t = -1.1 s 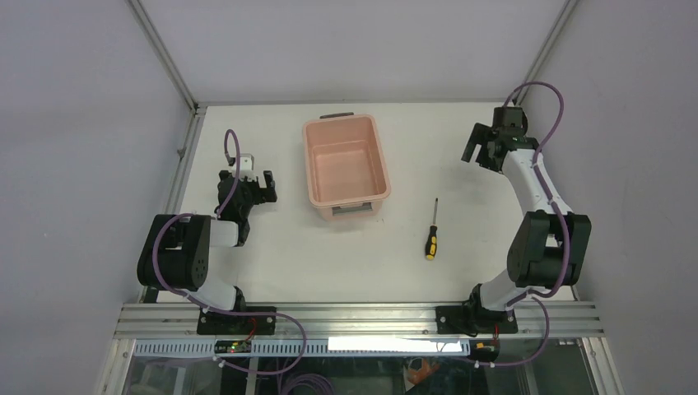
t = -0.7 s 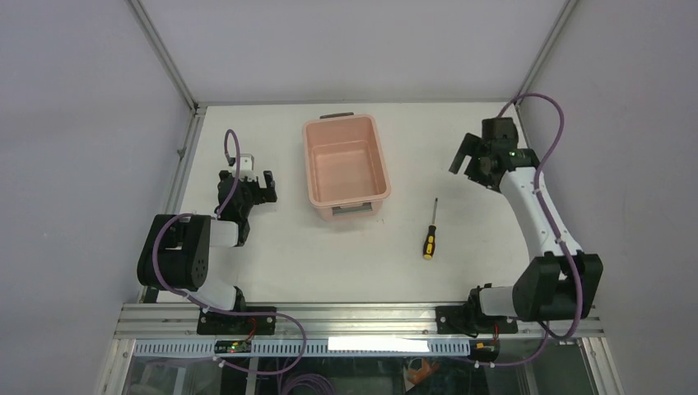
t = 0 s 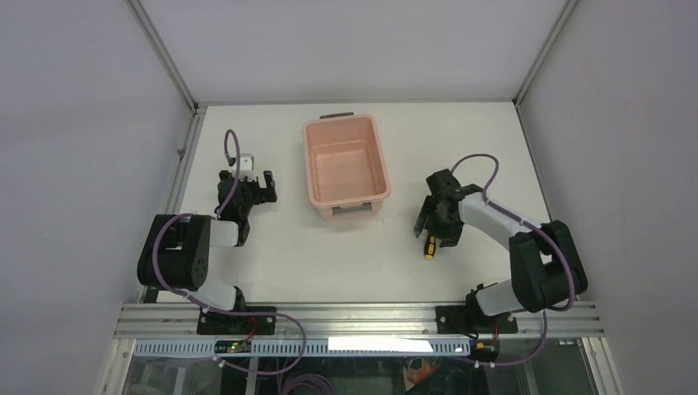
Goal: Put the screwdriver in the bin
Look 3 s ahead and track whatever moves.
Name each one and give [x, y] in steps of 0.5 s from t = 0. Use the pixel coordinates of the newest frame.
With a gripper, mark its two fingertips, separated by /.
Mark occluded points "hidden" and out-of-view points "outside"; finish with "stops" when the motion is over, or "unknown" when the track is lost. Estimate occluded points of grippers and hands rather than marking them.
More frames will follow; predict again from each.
black and yellow screwdriver: [432, 229] [426, 208] [402, 151] [356, 164] [346, 181] stops
right gripper: [417, 236]/[443, 247] [421, 216]/[431, 218] [397, 161]/[408, 162] [353, 174]/[364, 172] [341, 191]/[360, 188] [379, 173]/[408, 174] [466, 134]/[497, 145]

